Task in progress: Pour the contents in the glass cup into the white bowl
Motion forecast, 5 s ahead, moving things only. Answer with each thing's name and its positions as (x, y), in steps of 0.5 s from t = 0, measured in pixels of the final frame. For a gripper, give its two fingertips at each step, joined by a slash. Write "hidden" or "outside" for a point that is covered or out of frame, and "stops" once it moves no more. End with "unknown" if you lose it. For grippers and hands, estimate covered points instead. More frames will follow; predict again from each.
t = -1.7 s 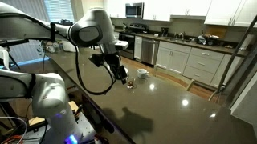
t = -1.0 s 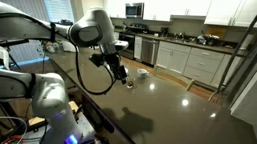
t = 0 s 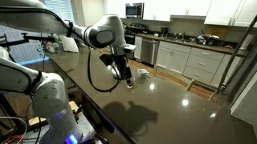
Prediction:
gripper: (129, 83)/(123, 78) (129, 82)/(127, 75) (128, 80)/(130, 73) (125, 78)/(130, 72) (126, 79)/(130, 72) (127, 77)/(133, 71) (129, 80)/(137, 74) (129, 82)/(137, 78) (129, 83)/(137, 79) (127, 83)/(135, 80) (125, 83)/(133, 81)

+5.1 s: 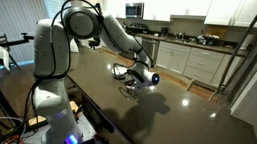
glass cup: (131, 82) (131, 82) (131, 82) (132, 81) (134, 76) (133, 72) (131, 69) (130, 67) (128, 66) (127, 65) (126, 63)
gripper: (125, 83)/(133, 81) (125, 83)/(133, 81) (126, 82)/(133, 80) (127, 81)/(134, 79) (128, 77)/(134, 74) (128, 74)/(134, 70) (126, 71)/(131, 67) (126, 70)/(131, 65) (127, 69)/(131, 64) (124, 68)/(127, 63) (124, 68)/(126, 61)

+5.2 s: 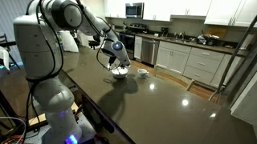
glass cup: (126, 63) (125, 62) (123, 62) (123, 61) (123, 60) (124, 60) (125, 60) (126, 60) (126, 59) (127, 57) (128, 55)
gripper: (124, 67)/(126, 61) (124, 67)/(125, 60) (121, 68)/(122, 61) (123, 67)/(123, 60) (123, 65)/(122, 58) (124, 64)/(122, 58) (125, 64)/(124, 58) (126, 64)/(125, 57) (127, 62)/(125, 56) (128, 61)/(126, 54) (129, 60)/(127, 53)

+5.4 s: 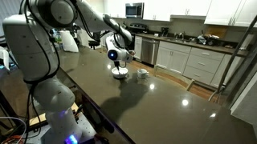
glass cup: (129, 54) (127, 54) (124, 54) (124, 53) (123, 53) (123, 54) (123, 55) (124, 56) stops
gripper: (131, 58)/(129, 51) (129, 58)/(127, 51) (125, 58)/(123, 51) (124, 57)/(122, 50) (124, 56)/(121, 49) (124, 57)/(121, 50) (124, 59)/(121, 53) (125, 59)/(122, 52) (126, 57)/(123, 51) (126, 56)/(123, 50) (126, 55)/(122, 49)

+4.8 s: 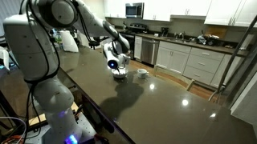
glass cup: (124, 57) hidden hidden hidden hidden hidden hidden (128, 57) (130, 58) (132, 58) (133, 60)
gripper: (126, 56)/(122, 50) (126, 53)/(122, 47) (126, 53)/(121, 47) (126, 54)/(122, 48) (126, 55)/(122, 49) (126, 55)/(122, 49) (127, 57)/(123, 51) (129, 60)/(125, 54) (131, 62)/(128, 55) (132, 63)/(130, 56) (133, 65)/(131, 58)

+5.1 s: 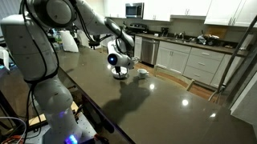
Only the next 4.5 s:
glass cup: (134, 60) (135, 63) (136, 65) (137, 67) (135, 70) (132, 72) (132, 73) (132, 73) (135, 73) (135, 72)
gripper: (133, 65)/(131, 58) (134, 68)/(133, 61) (134, 70)/(134, 63) (136, 71)/(136, 64) (133, 74)/(135, 67) (130, 77)/(133, 70) (129, 77)/(132, 70) (130, 77)/(133, 71) (132, 76)/(136, 70) (132, 76)/(136, 69)

